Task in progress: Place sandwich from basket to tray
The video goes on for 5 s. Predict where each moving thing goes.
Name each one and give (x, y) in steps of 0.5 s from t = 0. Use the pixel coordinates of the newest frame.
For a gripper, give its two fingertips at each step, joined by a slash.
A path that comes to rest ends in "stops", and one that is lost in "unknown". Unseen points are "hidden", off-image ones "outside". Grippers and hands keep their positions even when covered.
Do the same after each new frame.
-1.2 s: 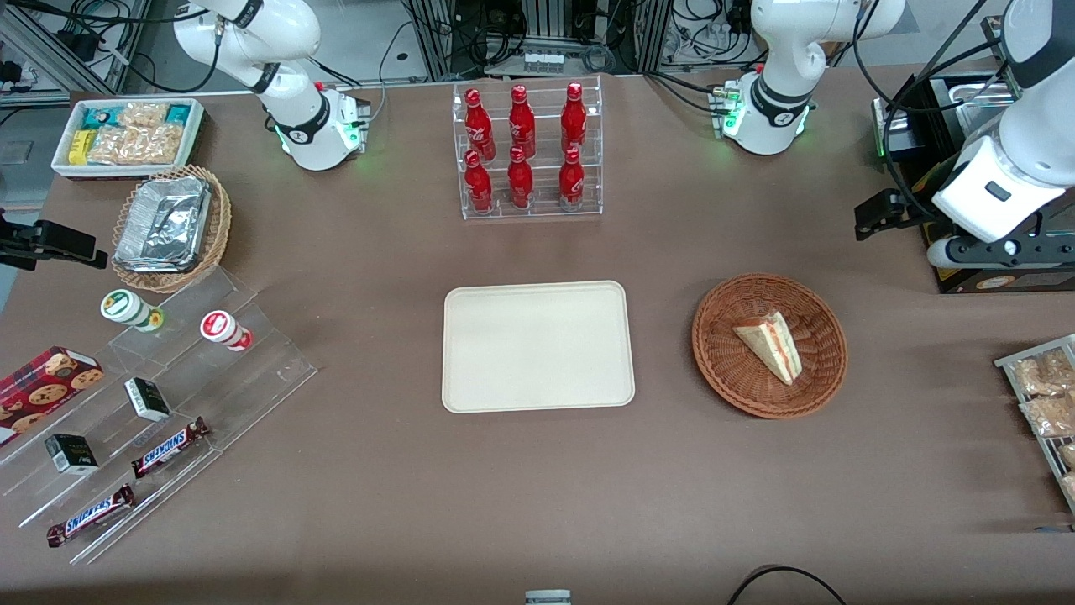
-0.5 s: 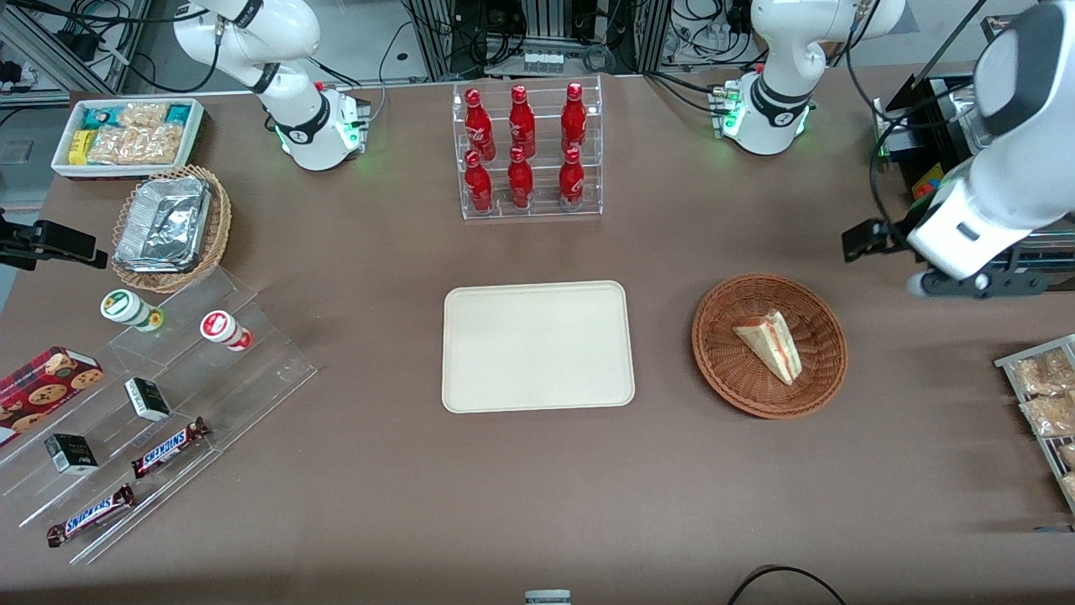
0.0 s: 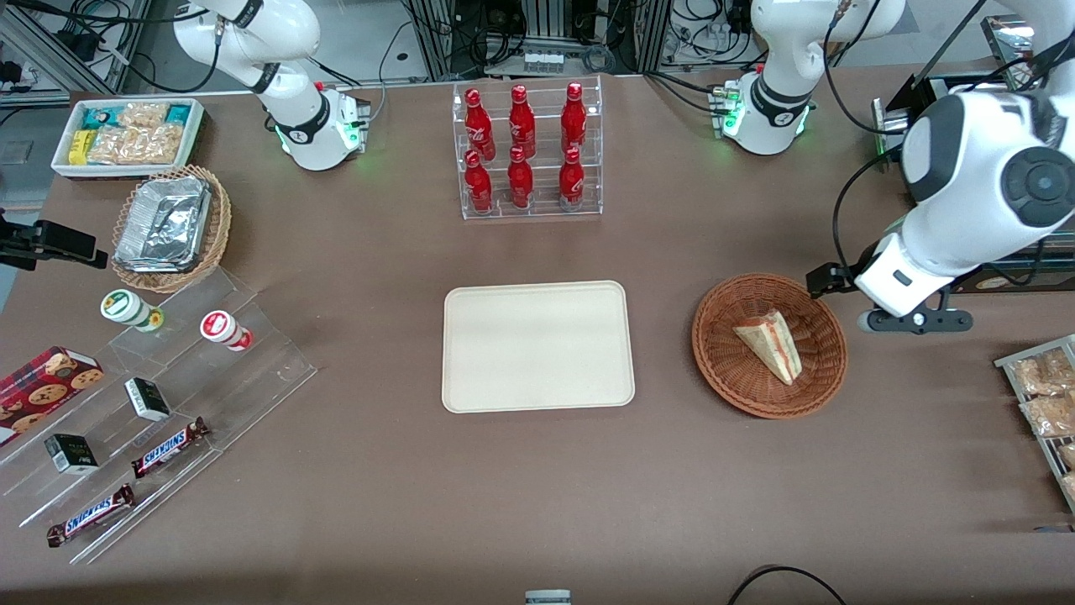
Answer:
triangular sandwich: (771, 344) (771, 344) (771, 344) (771, 344) (771, 344) (771, 344) (751, 351) (719, 362) (645, 363) (570, 356) (543, 349)
gripper: (815, 294)/(872, 293) (787, 313)/(837, 303) (777, 329)/(812, 301) (771, 331)/(797, 299) (761, 342)/(786, 310) (759, 340)/(776, 319) (767, 334)/(774, 327) (732, 348)/(739, 343) (643, 342)/(651, 339) (561, 333)/(570, 331) (528, 328)/(536, 326)

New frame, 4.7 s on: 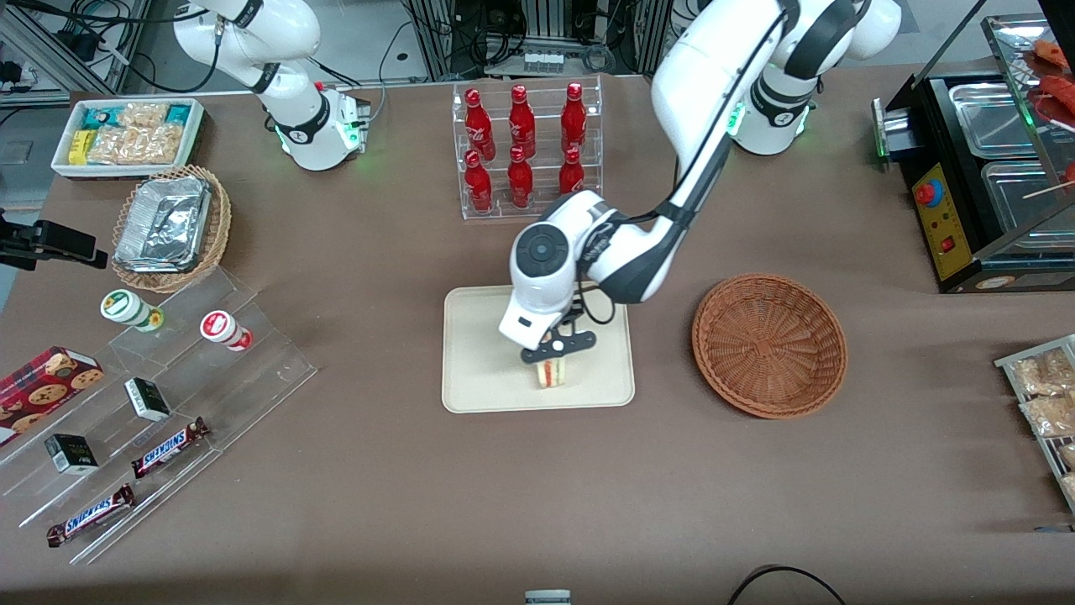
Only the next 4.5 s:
gripper: (545, 333)/(553, 330) (528, 327)/(536, 325) (530, 328)/(539, 325) (513, 334)/(550, 321) (512, 320)/(559, 303) (579, 353)/(630, 336) (702, 354)/(759, 343) (815, 327)/(878, 330) (853, 281)/(918, 290) (903, 236)/(973, 247)

